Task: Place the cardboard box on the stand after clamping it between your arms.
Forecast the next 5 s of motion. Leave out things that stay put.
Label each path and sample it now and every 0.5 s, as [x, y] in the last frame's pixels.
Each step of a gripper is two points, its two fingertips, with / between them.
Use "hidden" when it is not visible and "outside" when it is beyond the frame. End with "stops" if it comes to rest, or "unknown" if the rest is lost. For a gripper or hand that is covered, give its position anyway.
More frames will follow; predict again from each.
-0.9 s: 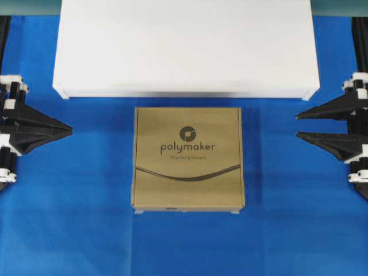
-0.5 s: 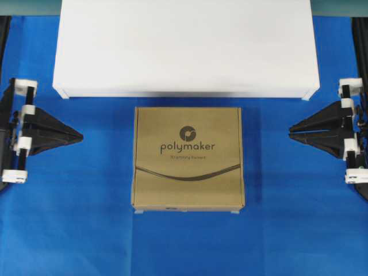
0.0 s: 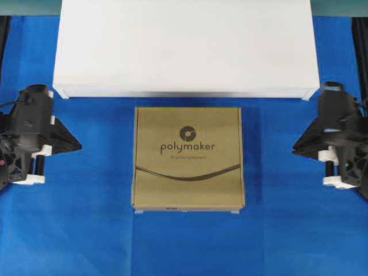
brown cardboard box: [188, 158] [188, 158] [188, 158] [188, 158] [185, 158] [186, 157] [190, 153] [192, 142] [192, 127] [192, 105] [191, 83]
robot's left gripper: [84, 143]/[84, 146] [90, 144]/[89, 155] [105, 130]/[103, 166] [122, 134]/[121, 169] [138, 137]/[137, 170] [145, 136]/[144, 170] [150, 133]/[149, 167] [149, 112]/[148, 151] [146, 104]/[146, 144] [147, 74]/[148, 113] [143, 54]/[146, 91]
robot's right gripper: [290, 150]/[290, 149] [282, 159]/[283, 144] [270, 170]/[273, 134] [248, 168]/[251, 135] [229, 167]/[232, 134] [228, 166]/[230, 132] [232, 165]/[234, 131] [241, 152]/[244, 114] [242, 145]/[245, 106] [239, 122]/[244, 85] [234, 96]/[239, 59]

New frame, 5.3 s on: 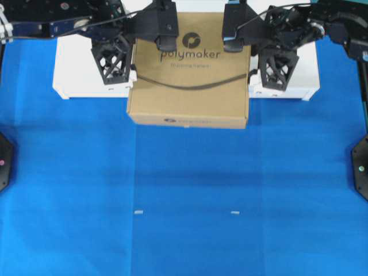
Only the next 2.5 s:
brown cardboard box: [190, 72] [188, 53] [185, 38] [188, 37] [191, 35] [193, 33]
robot's left gripper: [149, 41]/[152, 78] [149, 15]/[154, 52] [143, 4]/[150, 40] [149, 4]/[156, 40] outside/[158, 32] outside/[151, 33]
robot's right gripper: [233, 82]/[239, 45] [231, 60]/[236, 26] [224, 36]/[229, 2] [227, 36]/[232, 3] [231, 40]/[235, 9] [237, 43]/[242, 14]

